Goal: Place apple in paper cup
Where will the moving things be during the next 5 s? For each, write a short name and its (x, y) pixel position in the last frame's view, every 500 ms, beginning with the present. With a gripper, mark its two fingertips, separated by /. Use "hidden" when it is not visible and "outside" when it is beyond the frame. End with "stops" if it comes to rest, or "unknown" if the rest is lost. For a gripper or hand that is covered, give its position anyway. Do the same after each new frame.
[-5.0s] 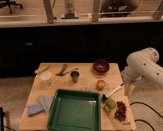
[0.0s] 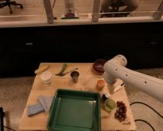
robot's right gripper: (111, 93)/(103, 78) (110, 93)/(101, 78) (109, 92)/(100, 78) (110, 92)/(100, 79) (110, 91)/(100, 79) (110, 91)/(99, 79) (109, 90)/(98, 78) (108, 90)/(97, 78) (105, 89)/(97, 81) (101, 86)/(99, 84) (99, 84)/(99, 83)

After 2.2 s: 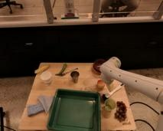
red-yellow apple: (101, 84) (101, 84) (101, 84) (101, 84) (100, 84) (100, 84) (100, 82) (96, 81) (92, 80) (89, 80) (85, 79)
robot's right gripper: (110, 91)/(100, 79) (110, 90)/(99, 78) (109, 90)/(98, 78) (108, 90)/(97, 79) (104, 88)/(98, 82) (100, 85)/(100, 84) (99, 83)/(98, 82) (97, 80)/(96, 80) (96, 78)/(95, 78) (94, 78)/(91, 76) (89, 78)/(86, 76)

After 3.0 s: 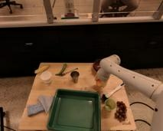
red-yellow apple: (100, 82) (96, 81) (92, 80) (89, 80) (85, 79) (81, 78) (77, 77) (74, 76) (70, 75) (66, 74) (63, 73)
robot's right gripper: (99, 83)/(98, 82) (97, 80)/(96, 80) (96, 78)/(95, 78) (94, 78)/(91, 76) (89, 78)/(86, 76) (83, 77)/(81, 77) (78, 76)/(76, 76) (75, 75)/(73, 75) (68, 75)/(66, 74) (63, 74)/(62, 73) (62, 73)/(60, 72)

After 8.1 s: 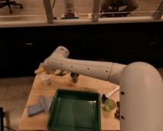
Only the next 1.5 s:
red-yellow apple: (48, 71) (47, 70) (46, 70) (45, 69)
robot's right gripper: (46, 70)/(45, 69) (46, 71)/(44, 70) (44, 70)/(43, 69) (43, 69)/(42, 68)

